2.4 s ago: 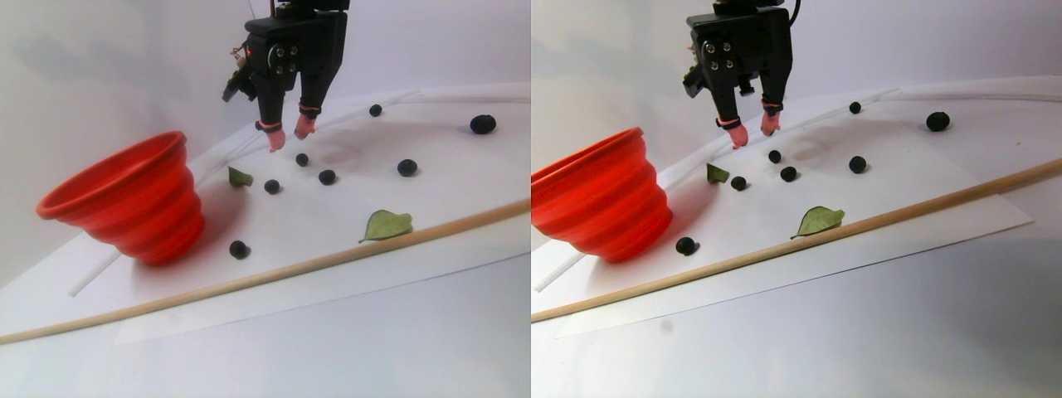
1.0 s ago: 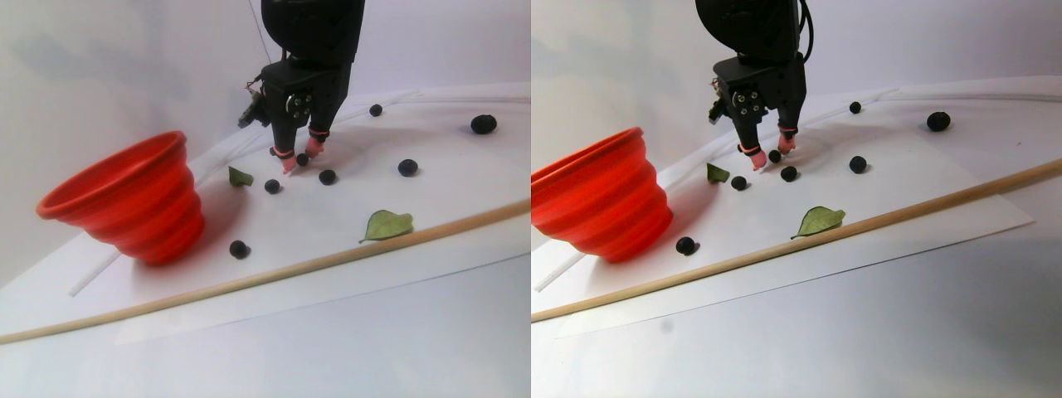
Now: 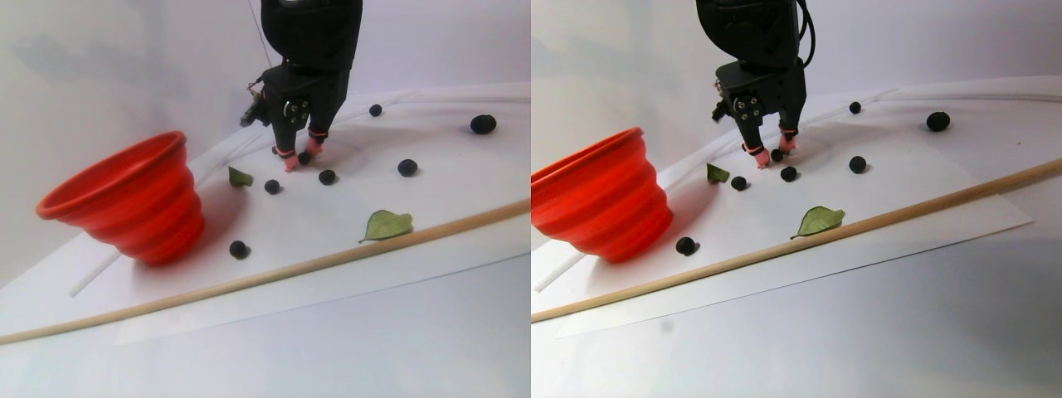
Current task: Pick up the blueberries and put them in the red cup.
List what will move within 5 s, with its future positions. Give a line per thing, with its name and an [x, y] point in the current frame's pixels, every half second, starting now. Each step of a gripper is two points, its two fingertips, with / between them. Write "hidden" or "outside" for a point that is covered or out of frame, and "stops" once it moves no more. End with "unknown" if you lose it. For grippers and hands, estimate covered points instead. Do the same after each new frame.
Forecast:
small dark blueberry: [302, 159] [303, 161] [300, 162] [289, 150] [273, 130] [247, 110] [212, 93] [179, 85] [134, 81] [108, 110] hidden
black gripper with pink fingertips: [294, 169]/[310, 154] [294, 170]/[309, 156] [290, 173]/[306, 159] [278, 160]/[295, 147] [261, 139]/[280, 128] [234, 117]/[256, 108] [199, 98]/[224, 91] [164, 90]/[192, 85] [118, 85]/[151, 83] [89, 113]/[127, 111] [72, 130]/[120, 130]

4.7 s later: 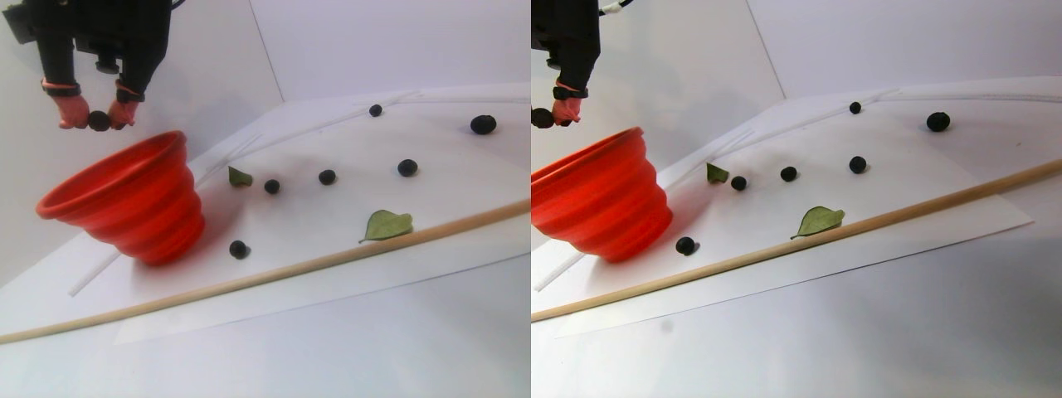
black gripper with pink fingertips: [78, 124]/[118, 123] [68, 134]/[121, 134] [129, 131]/[173, 129] [166, 111]/[202, 109] [207, 111]/[237, 108] [237, 112]/[264, 105] [245, 120]/[272, 113] [255, 140]/[280, 131] [259, 159]/[284, 149] [263, 171]/[286, 159] [265, 171]/[287, 159]

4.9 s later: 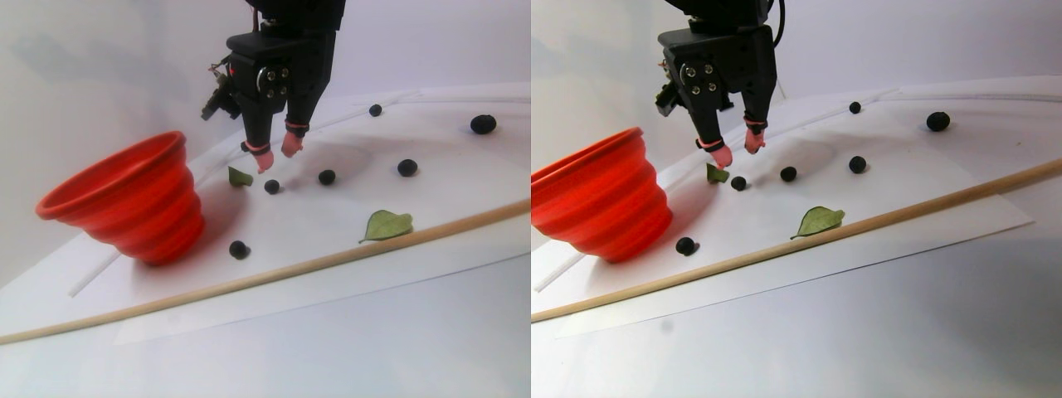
small dark blueberry: [272, 186] [272, 186] [272, 186] [272, 186] [270, 187] [270, 183] [270, 179] [257, 160] [244, 140] [232, 123] [220, 102]
black gripper with pink fingertips: [267, 167]/[289, 156] [257, 187]/[279, 174] [259, 191]/[279, 176] [259, 202]/[279, 184] [259, 204]/[279, 184] [259, 197]/[278, 180] [259, 191]/[277, 176] [245, 171]/[265, 157] [231, 151]/[252, 138] [218, 132]/[240, 122] [207, 110]/[231, 101]

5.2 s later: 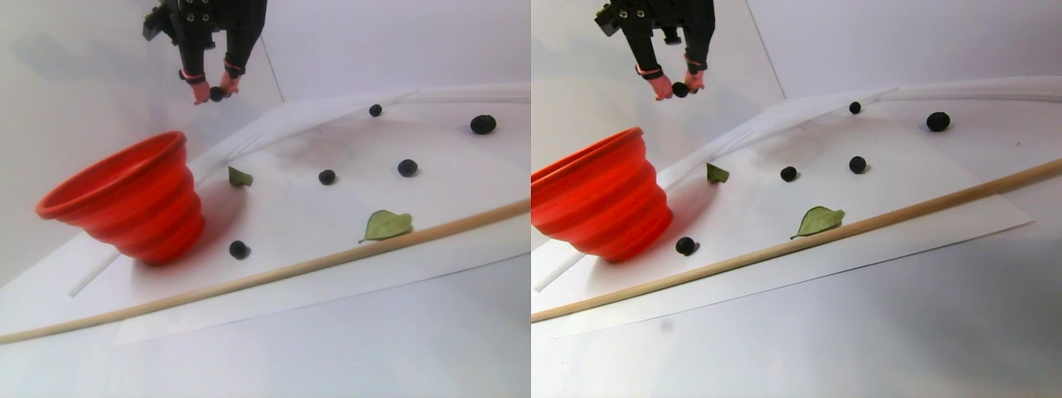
small dark blueberry: [216, 93] [181, 94] [146, 96] [123, 116] hidden hidden hidden hidden hidden hidden hidden
black gripper with pink fingertips: [202, 101]/[227, 93] [165, 101]/[195, 95] [129, 101]/[162, 97] [105, 121]/[141, 116] [95, 127]/[139, 125] [130, 116]/[169, 115] [165, 113]/[199, 111] [196, 113]/[228, 108] [228, 113]/[256, 105] [224, 128]/[255, 119] [212, 146]/[246, 138]

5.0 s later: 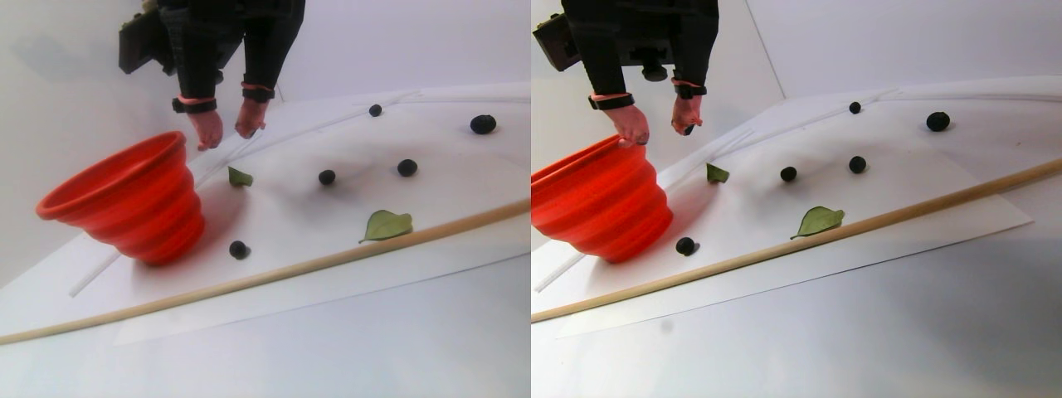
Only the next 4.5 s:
black gripper with pink fingertips: [212, 146]/[246, 138] [202, 177]/[237, 164] [203, 208]/[238, 191] [212, 212]/[241, 195] [217, 219]/[244, 199] [217, 224]/[244, 204] [216, 232]/[242, 211] [209, 216]/[238, 198] [203, 200]/[234, 186] [197, 187]/[231, 176]

